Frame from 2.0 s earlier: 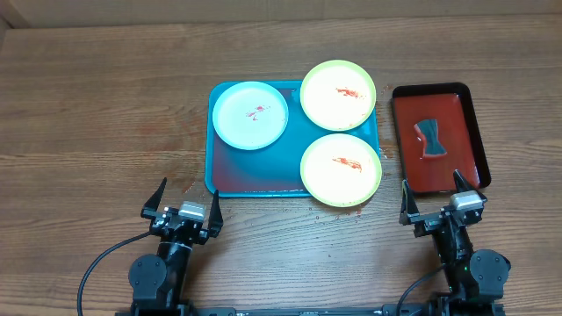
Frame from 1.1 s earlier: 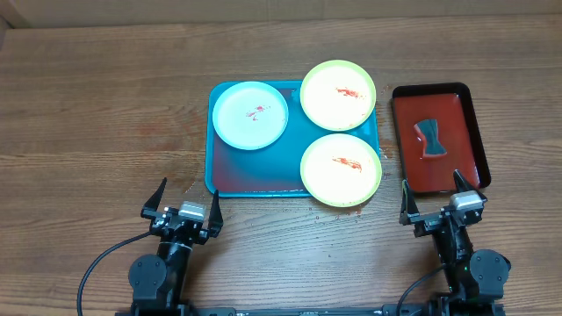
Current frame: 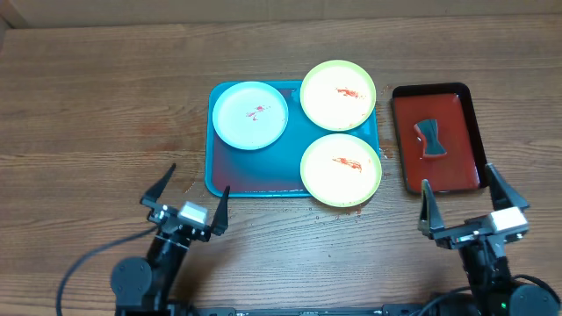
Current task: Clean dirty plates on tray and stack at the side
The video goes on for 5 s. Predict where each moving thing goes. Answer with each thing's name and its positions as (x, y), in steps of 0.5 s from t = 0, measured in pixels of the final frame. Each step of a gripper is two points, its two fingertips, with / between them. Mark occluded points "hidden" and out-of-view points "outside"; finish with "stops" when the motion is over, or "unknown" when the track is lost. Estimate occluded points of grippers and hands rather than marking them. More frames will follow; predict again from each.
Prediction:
light blue plate: (250, 115) (250, 115) (250, 115) (250, 115) (250, 115) (256, 114) (257, 121) (257, 129) (257, 136) stops
robot's left gripper: (176, 165)/(226, 185) (181, 123)/(227, 147) (209, 109)/(247, 121) (203, 114)/(240, 112) (213, 125)/(238, 122) (219, 127)/(225, 126) (222, 128)/(222, 128) (221, 136)/(221, 136) stops
robot's right gripper: (424, 180)/(485, 164) (421, 152)/(476, 140) (393, 138)/(433, 139) (392, 139)/(422, 141) (392, 139)/(422, 141) (394, 139)/(423, 141) (415, 129)/(458, 139) (413, 140)/(449, 147) (415, 145)/(447, 146) (419, 144)/(453, 144) (427, 154)/(429, 154)

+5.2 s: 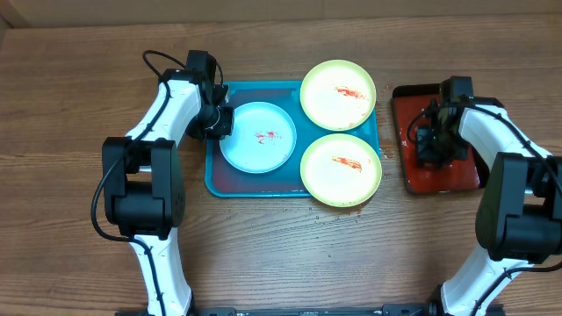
pink and green sponge: hidden (425, 135) (426, 134) (424, 132) (412, 126) (361, 130) (309, 135) (279, 138) (262, 148) (276, 150) (262, 149)
robot's right gripper: (428, 160)/(429, 160) (416, 140)/(443, 143) (419, 135)/(433, 136) (424, 144)/(425, 144) (409, 122)/(409, 122) (299, 103)/(299, 103) (286, 131)/(286, 131) (280, 137)/(280, 137) (253, 154)/(253, 154) (282, 153)/(282, 153) (256, 129)/(256, 129)

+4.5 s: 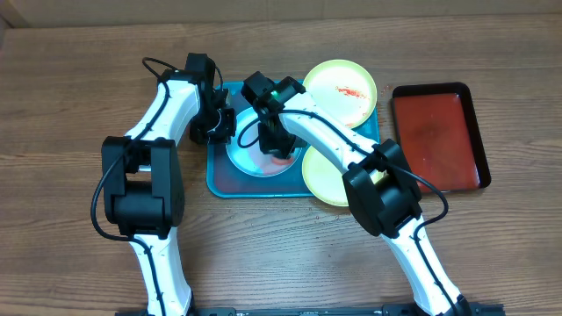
light blue plate: (264, 140) (264, 140) (264, 140) (265, 141) (266, 142) (266, 141) (265, 139) (265, 138) (265, 138) (255, 130) (228, 103)
pink and green sponge: (278, 148) (261, 149) (246, 150) (255, 149) (264, 148) (267, 139) (267, 127) (276, 121) (289, 117) (315, 101) (365, 60)
robot's left gripper: (229, 142)/(229, 142) (228, 142)/(228, 142) (229, 143)/(229, 143) (232, 142)/(232, 142) (230, 142)/(231, 142) (234, 143)/(234, 143) (233, 143)/(233, 143) (230, 143)/(230, 143) (232, 140)/(233, 140) (220, 132)/(221, 132) (181, 103)/(181, 103)
robot's right gripper: (283, 150)/(283, 150) (252, 129)/(252, 129) (249, 154)/(249, 154) (290, 140)/(290, 140) (266, 137)/(266, 137) (286, 155)/(286, 155) (280, 122)/(280, 122) (252, 162)/(252, 162) (292, 155)/(292, 155) (313, 94)/(313, 94) (373, 64)/(373, 64)

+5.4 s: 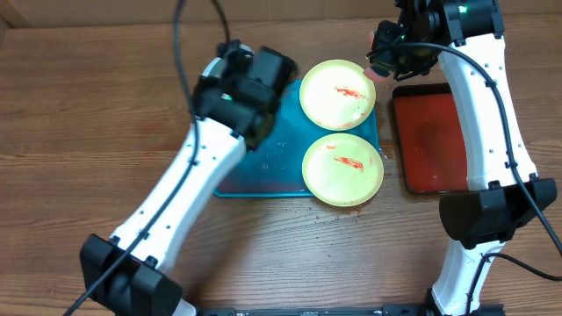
light blue plate: (230, 86) (224, 79) (234, 109) (200, 116) (167, 122) (157, 139) stops
yellow plate: (342, 170) (342, 170) (342, 170) (342, 170) (342, 170) (342, 170) (342, 170) (342, 170) (342, 170) (348, 171) (303, 156)
pink and green sponge: (375, 58) (376, 59) (376, 60) (377, 61) (377, 62) (378, 63) (378, 63) (378, 63) (378, 65) (378, 65) (353, 71)
robot's left gripper: (198, 90)/(198, 90) (205, 78)/(205, 78) (213, 96)/(214, 96) (171, 112)/(171, 112) (120, 152)/(120, 152) (115, 160)/(131, 148) (147, 129)/(174, 119) (283, 145)/(320, 149) (305, 167)/(317, 167) (308, 166)/(308, 166) (258, 147)/(258, 147)
robot's right gripper: (379, 62)/(379, 62) (379, 63)/(379, 63) (380, 65)/(380, 65) (380, 66)/(380, 66) (380, 66)/(380, 66) (380, 68)/(380, 68) (380, 68)/(380, 68) (380, 68)/(380, 68) (381, 70)/(381, 70) (380, 70)/(381, 70) (356, 72)/(356, 72)

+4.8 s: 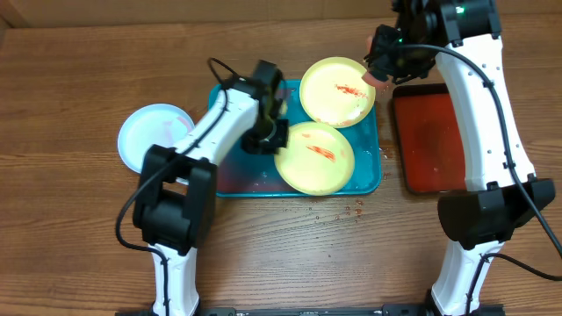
yellow plate: (314, 159) (283, 150) (272, 149) (273, 151) (273, 151) (274, 151) (276, 150) stops
pink and green sponge: (374, 61) (315, 92) (298, 128) (296, 143) (278, 138) (267, 159) (293, 144) (274, 154) (275, 157) (303, 146) (273, 137)
robot's left gripper: (276, 152)/(276, 152) (244, 146)/(244, 146) (236, 151)/(236, 151) (237, 153)/(238, 153) (238, 153)/(238, 153) stops
robot's right gripper: (374, 67)/(374, 67) (312, 99)/(312, 99) (298, 132)/(298, 132) (299, 145)/(299, 145) (277, 139)/(277, 139) (266, 163)/(266, 163) (300, 143)/(300, 143) (258, 148)/(258, 148) (285, 168)/(285, 168) (309, 144)/(309, 144) (271, 135)/(271, 135)

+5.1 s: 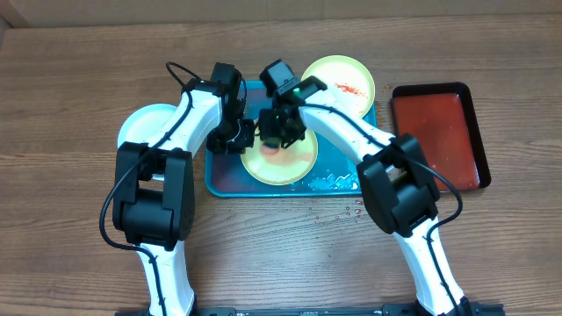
yellow plate: (279, 148) (278, 151) (268, 146) (243, 117) (238, 98) (242, 97) (225, 106) (195, 121) (165, 136) (154, 141) (157, 139)
pink and green sponge: (269, 136) (284, 169) (316, 118) (363, 68) (394, 67) stops
robot's left gripper: (242, 152)/(242, 152) (241, 152)/(241, 152) (234, 151)/(234, 151) (196, 112)/(196, 112) (207, 96)/(207, 96) (213, 85)/(214, 85) (216, 114)/(216, 114) (164, 127)/(164, 127) (122, 156)/(122, 156) (115, 167)/(121, 160) (130, 139)/(149, 124)
robot's right gripper: (267, 142)/(267, 142) (289, 172)/(289, 172) (311, 116)/(311, 116) (374, 65)/(374, 65) (396, 62)/(396, 62) stops

